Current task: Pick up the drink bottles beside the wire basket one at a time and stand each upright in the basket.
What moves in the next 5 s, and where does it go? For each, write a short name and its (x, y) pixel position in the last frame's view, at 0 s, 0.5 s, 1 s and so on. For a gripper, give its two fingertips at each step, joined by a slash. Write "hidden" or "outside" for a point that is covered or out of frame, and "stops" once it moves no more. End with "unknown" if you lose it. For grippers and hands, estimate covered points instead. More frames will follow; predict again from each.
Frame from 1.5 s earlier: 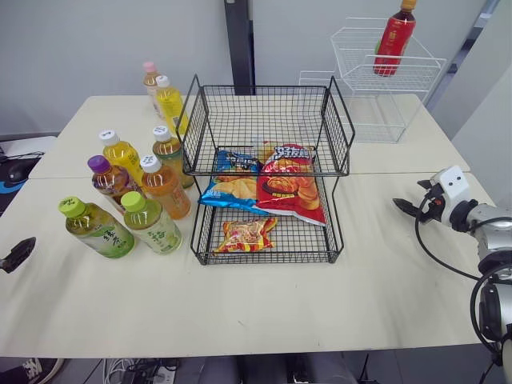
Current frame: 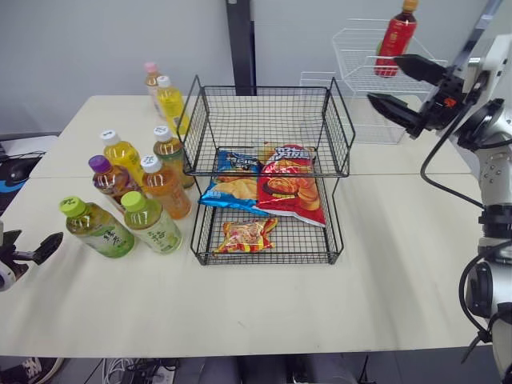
green tea bottle with green cap: (100, 230) (102, 229) (104, 227) (109, 223) (106, 225) (106, 225) (78, 190) (50, 156) (133, 79) (238, 55) (308, 88)
iced tea bottle with purple cap: (118, 187) (120, 186) (122, 184) (127, 182) (124, 183) (124, 183) (126, 181) (129, 179) (130, 178) (127, 178) (124, 179)
yellow drink bottle with white cap: (126, 162) (128, 161) (130, 159) (136, 157) (132, 158) (132, 158) (135, 155) (138, 153) (139, 152) (137, 153) (133, 153)
pale green plum tea bottle: (154, 225) (155, 223) (157, 222) (161, 219) (158, 220) (158, 220) (160, 218) (162, 217) (163, 216) hidden hidden
orange drink bottle with white cap: (166, 190) (168, 188) (170, 187) (174, 186) (171, 186) (171, 186) (174, 184) (177, 182) (178, 182) hidden hidden
green-labelled tea bottle with white cap: (174, 159) (176, 158) (178, 158) (182, 156) (179, 157) (179, 157) (182, 154) (185, 152) (186, 151) hidden hidden
left gripper: (22, 230)/(63, 233) (17, 245)/(58, 246) (12, 260)/(54, 258) (6, 242)/(56, 242) (62, 199)/(105, 202) (82, 189)/(117, 191) outside outside outside outside (339, 41)/(354, 54)
right gripper: (367, 94)/(394, 58) (330, 164)/(343, 116) (293, 234)/(292, 174) (284, 234)/(282, 175) (283, 236)/(280, 177) (286, 234)/(284, 176) (288, 220)/(295, 165) (290, 206)/(305, 153) (294, 186)/(325, 139) (303, 173)/(345, 134) (312, 168)/(360, 136)

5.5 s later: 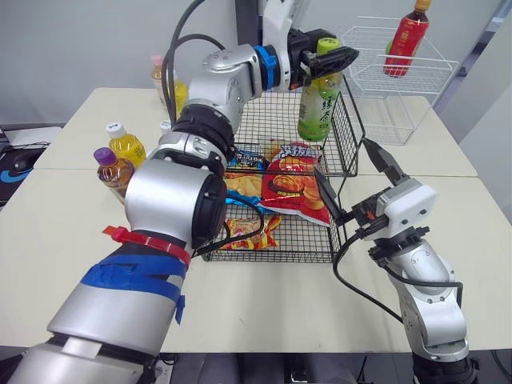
green tea bottle with green cap: (320, 94) (315, 94) (315, 94) (322, 97) (322, 97) (325, 98) (325, 98) (325, 98) (327, 98) (332, 97) (326, 94)
iced tea bottle with purple cap: (123, 179) (119, 179) (122, 179) (128, 178) (131, 178) (131, 178) (132, 178) (129, 177) (105, 150) (99, 46) (240, 47)
yellow drink bottle with white cap: (132, 154) hidden (131, 154) (137, 154) (140, 154) (140, 154) (140, 154) (139, 153) (139, 152) (142, 150) (136, 152)
pale green plum tea bottle: hidden (154, 218) (157, 217) (161, 215) (164, 214) (164, 214) (164, 214) (164, 214) (165, 214) (166, 213) (161, 216)
orange drink bottle with white cap: hidden (168, 183) (170, 183) (175, 182) (178, 182) (178, 182) (178, 182) (178, 182) (178, 181) (180, 180) (175, 181)
green-labelled tea bottle with white cap: (178, 153) (176, 153) (178, 153) (183, 153) (186, 152) (186, 152) (186, 152) (186, 152) (187, 152) (189, 150) (182, 151)
left gripper: (339, 35)/(359, 52) (288, 9)/(313, 34) (102, 15)/(142, 30) outside (11, 226)/(40, 228) (67, 152)/(109, 155) (110, 144)/(144, 150) (112, 147)/(132, 150) (94, 144)/(115, 147) outside outside
right gripper: (314, 167)/(362, 138) (304, 167)/(350, 134) (269, 186)/(292, 141) (252, 222)/(256, 173) (246, 221)/(251, 172) (252, 216)/(260, 167) (256, 212)/(268, 164) (258, 211)/(270, 162) (258, 204)/(273, 156) (265, 176)/(293, 130) (286, 156)/(326, 118)

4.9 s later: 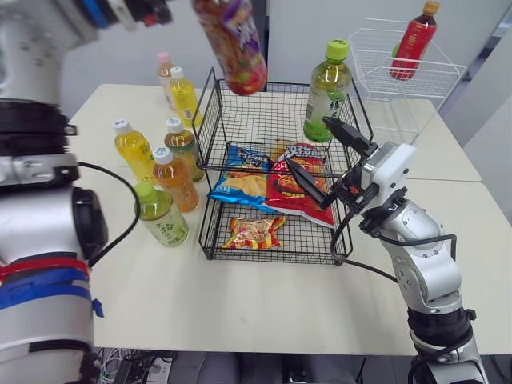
green tea bottle with green cap: (327, 94) (322, 94) (317, 94) (317, 94) (319, 97) (320, 98) (322, 97) (324, 96) stops
iced tea bottle with purple cap: (232, 36) (270, 90) (279, 91) (275, 92) (280, 95) (283, 96) (284, 94) stops
yellow drink bottle with white cap: (136, 152) hidden hidden (128, 154) (134, 153) (138, 152) (138, 152) (138, 152) (138, 152) (138, 152) (110, 129)
left gripper: outside (270, 39)/(286, 54) (279, 27)/(304, 50) (152, 0)/(184, 17) (57, 154)/(85, 161) (0, 227)/(30, 229) (25, 172)/(63, 173) (87, 130)/(124, 132) (117, 120)/(152, 124) (122, 119)/(147, 122) (86, 90)/(107, 92)
right gripper: (284, 157)/(322, 118) (294, 154)/(338, 120) (298, 160)/(340, 126) (281, 166)/(315, 124) (252, 184)/(273, 136) (233, 195)/(247, 143) (236, 191)/(253, 141) (249, 184)/(270, 135) (256, 179)/(280, 132) (259, 177)/(283, 131) (259, 173)/(286, 127)

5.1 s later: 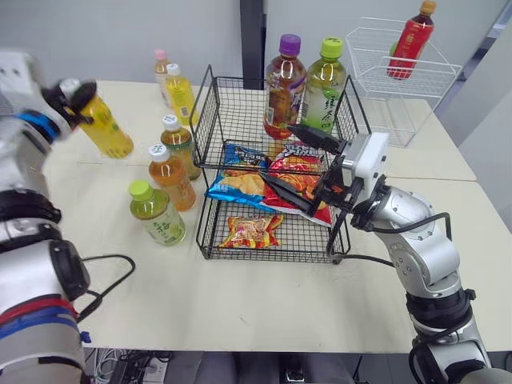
yellow drink bottle with white cap: (100, 122) (154, 20) (216, 54) (230, 82) (242, 82) (238, 83) (241, 85) (243, 87) (246, 86) stops
pale green plum tea bottle: (158, 214) (164, 212) (156, 215) (156, 215) (156, 215) (152, 216) (155, 215) (159, 215) (159, 214) (159, 214) (190, 165)
left gripper: (74, 81)/(96, 82) outside (214, 0)/(235, 0) (231, 27)/(248, 38) (241, 30)/(263, 48) (154, 7)/(187, 26) (105, 114)/(146, 127) (55, 222)/(104, 229) (101, 192)/(145, 202) (131, 183)/(162, 191) outside
right gripper: (258, 172)/(286, 126) (268, 157)/(303, 115) (275, 158)/(313, 118) (278, 159)/(314, 119) (277, 159)/(314, 119) (265, 164)/(300, 122) (259, 194)/(276, 147) (252, 224)/(251, 172) (250, 226)/(251, 173) (252, 222)/(258, 168) (264, 203)/(280, 153)

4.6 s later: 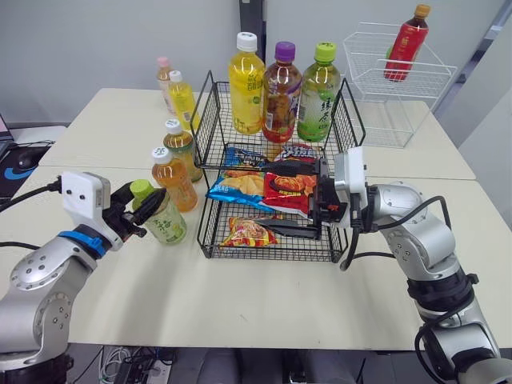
pale green plum tea bottle: (159, 214) (198, 153) (236, 91) (272, 48) (294, 78) (316, 108) (316, 113) (322, 114) (327, 113) stops
left gripper: (138, 182)/(166, 189) outside outside outside outside (315, 2)/(335, 37) (164, 58)/(196, 90) (86, 200)/(126, 210) (81, 190)/(126, 201) (137, 143)/(174, 153) (164, 138)/(194, 149)
right gripper: (253, 221)/(259, 167) (267, 199)/(285, 149) (280, 177)/(310, 132) (292, 160)/(332, 118) (299, 163)/(341, 122) (305, 167)/(349, 126) (279, 183)/(308, 136) (251, 202)/(266, 153) (245, 200)/(259, 152) (250, 194)/(272, 148) (257, 190)/(280, 145)

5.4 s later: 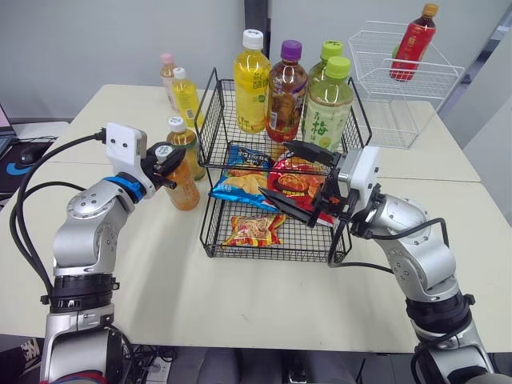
orange drink bottle with white cap: (178, 179) (208, 152) (239, 125) (265, 105) (272, 107) (279, 110) (284, 112) stops
green-labelled tea bottle with white cap: (186, 150) (186, 150) (186, 150) (186, 150) (186, 150) (186, 150) (186, 150) (186, 150) (186, 150) (178, 133) (158, 92)
left gripper: (169, 142)/(186, 149) (209, 106)/(224, 115) (248, 69)/(263, 82) (266, 50)/(282, 65) (195, 102)/(222, 115) (125, 155)/(163, 164) (97, 172)/(140, 179) (134, 134)/(172, 143) (163, 114)/(196, 123) (161, 94)/(188, 103) (139, 48)/(161, 56)
right gripper: (258, 188)/(282, 143) (267, 177)/(297, 132) (275, 165)/(312, 121) (279, 160)/(319, 115) (268, 180)/(297, 132) (256, 201)/(275, 149) (250, 208)/(265, 155) (253, 195)/(272, 145) (255, 183)/(281, 136) (256, 178)/(284, 130) (255, 178)/(283, 128)

